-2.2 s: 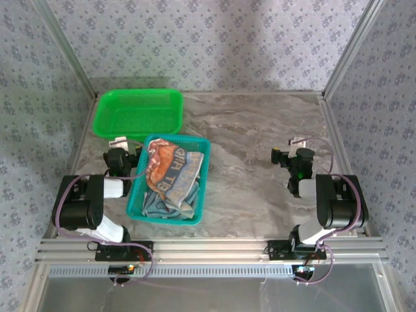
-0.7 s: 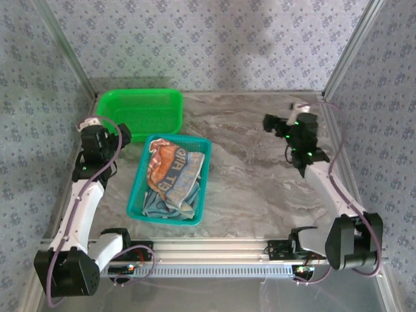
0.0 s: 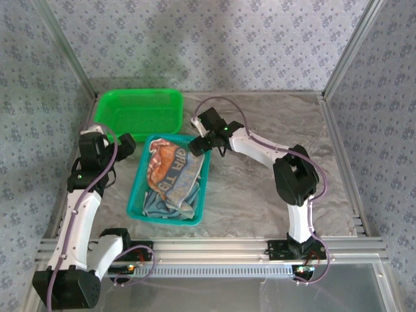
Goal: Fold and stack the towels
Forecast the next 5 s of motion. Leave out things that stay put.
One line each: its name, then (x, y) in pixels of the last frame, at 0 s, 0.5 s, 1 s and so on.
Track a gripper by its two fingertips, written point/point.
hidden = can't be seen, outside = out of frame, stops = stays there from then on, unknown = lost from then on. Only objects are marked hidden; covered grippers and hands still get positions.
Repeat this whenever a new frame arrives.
teal basket: (170, 179) (193, 176) (201, 175) (226, 160) (256, 141) (272, 127) (283, 116) stops
striped rabbit towel: (174, 173) (199, 171) (208, 171) (232, 157) (261, 140) (276, 127) (286, 117) (289, 116) (289, 112) (262, 99) (209, 118)
blue towel: (171, 192) (191, 187) (197, 186) (220, 168) (248, 146) (264, 131) (276, 120) stops
robot's left gripper: (105, 150)/(127, 139) (106, 151)/(128, 139) (109, 151)/(130, 140) (108, 152)/(130, 141) (109, 152)/(131, 142) (111, 150)/(132, 140) (113, 144)/(135, 134) (124, 141)/(147, 133) (126, 142)/(149, 135) (125, 133)/(148, 125) (119, 129)/(143, 122)
robot's right gripper: (195, 147)/(211, 136) (232, 151)/(248, 146) (232, 150)/(246, 143) (250, 148)/(259, 145) (295, 139)/(303, 139) (315, 123)/(324, 124) (309, 110)/(322, 113) (256, 119)/(270, 120) (269, 119)/(270, 119) (270, 66)/(270, 66) (218, 78)/(218, 78)

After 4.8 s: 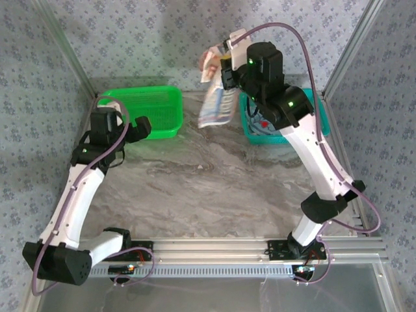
striped rabbit towel: (218, 88) (196, 164) (202, 162) (207, 161) stops
robot's left gripper: (121, 130)/(144, 122) (124, 134)/(147, 127) (163, 147)/(177, 146) (190, 149)/(197, 148) (199, 149)/(206, 148) (205, 153)/(212, 153) (206, 158)/(215, 160) (205, 162)/(212, 164) (210, 155)/(210, 155) (205, 146)/(205, 146) (206, 146)/(206, 146)
robot's right gripper: (227, 58)/(228, 58) (208, 132)/(209, 132) (225, 138)/(231, 140) (230, 137)/(240, 138) (232, 142)/(242, 142) (237, 152)/(248, 153) (238, 155)/(249, 156) (238, 155)/(249, 156) (238, 156)/(249, 157) (239, 171)/(249, 172) (241, 174)/(246, 175)

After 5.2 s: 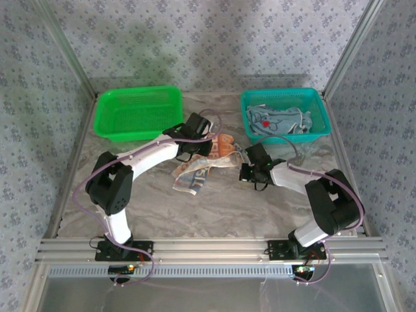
striped rabbit towel: (209, 161) (209, 161) (209, 161) (209, 161) (209, 161) (209, 161) (211, 155) (211, 127) (210, 108) (207, 114) (208, 145)
robot's left gripper: (205, 146)/(208, 147) (211, 152)/(221, 156) (214, 155)/(224, 161) (206, 148)/(214, 153) (204, 153)/(210, 156) (208, 152)/(208, 152) (196, 126)/(196, 126) (184, 86)/(184, 86) (178, 59)/(178, 59) (173, 79)/(173, 79) (166, 112)/(166, 112)
robot's right gripper: (245, 175)/(245, 175) (250, 161)/(251, 161) (251, 155)/(251, 155) (252, 156)/(252, 156) (254, 156)/(254, 156) (254, 156)/(254, 156) (251, 137)/(251, 137) (251, 88)/(251, 88) (250, 61)/(250, 60) (251, 71)/(251, 71) (251, 108)/(251, 107)

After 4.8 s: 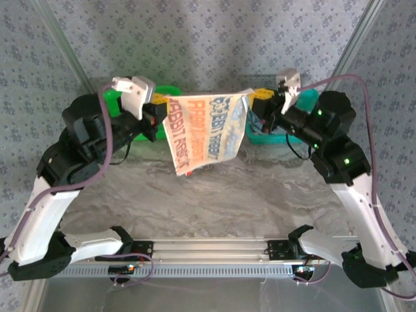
striped rabbit towel: (205, 131) (213, 164) (211, 150) (209, 160) (210, 163) (211, 166) (211, 167) stops
robot's left gripper: (167, 99)/(167, 99) (176, 110)/(176, 110) (184, 104)/(184, 104) (183, 128)/(183, 128) (183, 145)/(183, 145) (186, 162)/(186, 162) (188, 171)/(188, 171) (187, 178)/(187, 178) (189, 186)/(189, 186) (188, 187)/(193, 189) (184, 185)/(195, 189)
robot's right gripper: (251, 94)/(251, 94) (250, 106)/(250, 106) (242, 105)/(243, 105) (237, 127)/(237, 127) (237, 146)/(237, 146) (240, 156)/(240, 156) (243, 166)/(243, 166) (240, 177)/(240, 176) (241, 180)/(241, 180) (240, 184)/(242, 179) (241, 183)/(250, 169)

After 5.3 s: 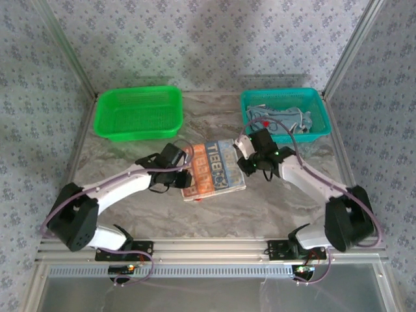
striped rabbit towel: (211, 170) (211, 170) (207, 181) (205, 184) (205, 184) (204, 184) (199, 192) (196, 196) stops
robot's left gripper: (185, 182)/(189, 182) (191, 178)/(191, 178) (181, 189)/(182, 189) (179, 169)/(179, 169) (181, 165)/(181, 165) (177, 165)/(177, 165) (166, 176)/(169, 175) (161, 169)/(166, 167) (160, 173)/(167, 171) stops
robot's right gripper: (240, 164)/(242, 163) (231, 174)/(231, 174) (227, 190)/(228, 190) (231, 168)/(231, 168) (233, 159)/(233, 159) (232, 158)/(232, 158) (222, 166)/(224, 166) (222, 155)/(228, 155) (221, 159)/(227, 160) stops

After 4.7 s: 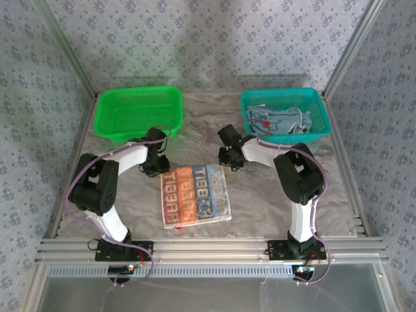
striped rabbit towel: (195, 196) (195, 196) (195, 196) (199, 181) (202, 168) (203, 169) (203, 174) (204, 177) stops
robot's left gripper: (161, 174)/(165, 172) (161, 174)/(165, 172) (162, 173)/(164, 173) (169, 162)/(169, 162) (173, 143)/(173, 143) (173, 150)/(173, 150) (175, 163)/(175, 163) (172, 171)/(172, 171) (175, 171)/(175, 171) (178, 179)/(178, 179) (162, 178)/(182, 182)
robot's right gripper: (223, 162)/(227, 163) (218, 162)/(223, 163) (220, 164)/(220, 164) (225, 156)/(225, 156) (228, 133)/(228, 133) (226, 147)/(226, 147) (229, 158)/(229, 158) (231, 169)/(231, 169) (233, 168)/(233, 168) (235, 174)/(235, 174) (232, 175)/(241, 172)

